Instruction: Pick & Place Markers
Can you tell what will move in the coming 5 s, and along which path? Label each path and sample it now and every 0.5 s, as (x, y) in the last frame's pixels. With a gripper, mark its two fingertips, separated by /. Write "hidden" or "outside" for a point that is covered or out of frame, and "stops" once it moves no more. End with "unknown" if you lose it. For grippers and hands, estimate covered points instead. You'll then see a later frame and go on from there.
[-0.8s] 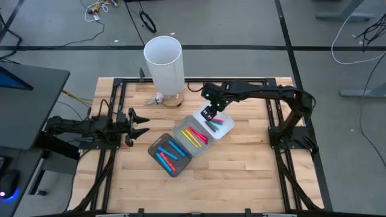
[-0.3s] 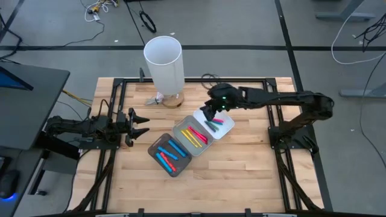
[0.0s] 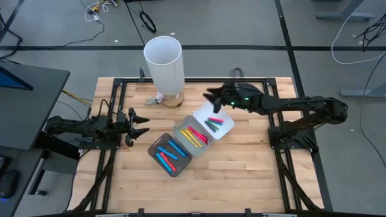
robot's right gripper: (203, 93)/(206, 89) (231, 87)/(236, 82) (239, 96)/(244, 91) (244, 99)/(248, 94) stops

